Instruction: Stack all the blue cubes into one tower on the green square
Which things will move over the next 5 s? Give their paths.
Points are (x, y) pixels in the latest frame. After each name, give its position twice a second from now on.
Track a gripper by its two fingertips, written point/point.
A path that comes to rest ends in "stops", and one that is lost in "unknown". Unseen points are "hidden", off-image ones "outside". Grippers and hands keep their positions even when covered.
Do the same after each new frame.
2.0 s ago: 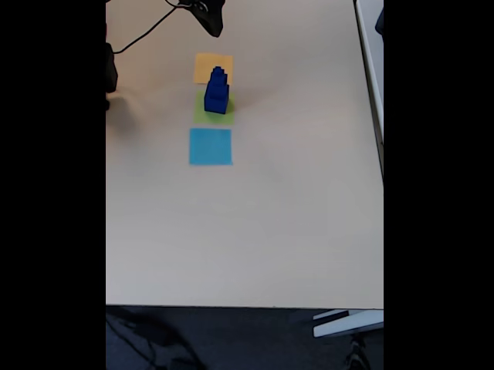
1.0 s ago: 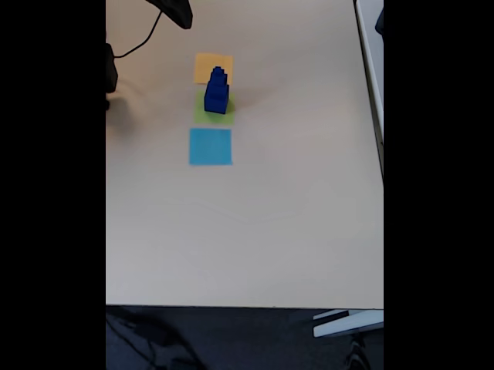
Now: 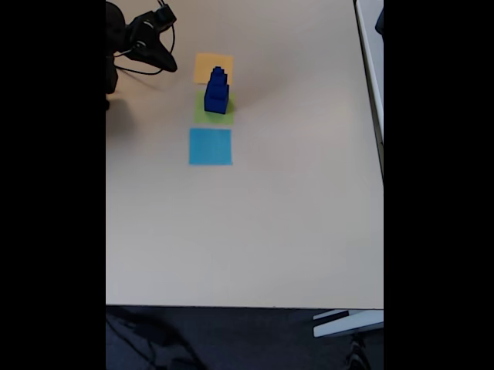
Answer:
gripper: (176, 72)/(176, 72) (176, 91)/(176, 91) stops

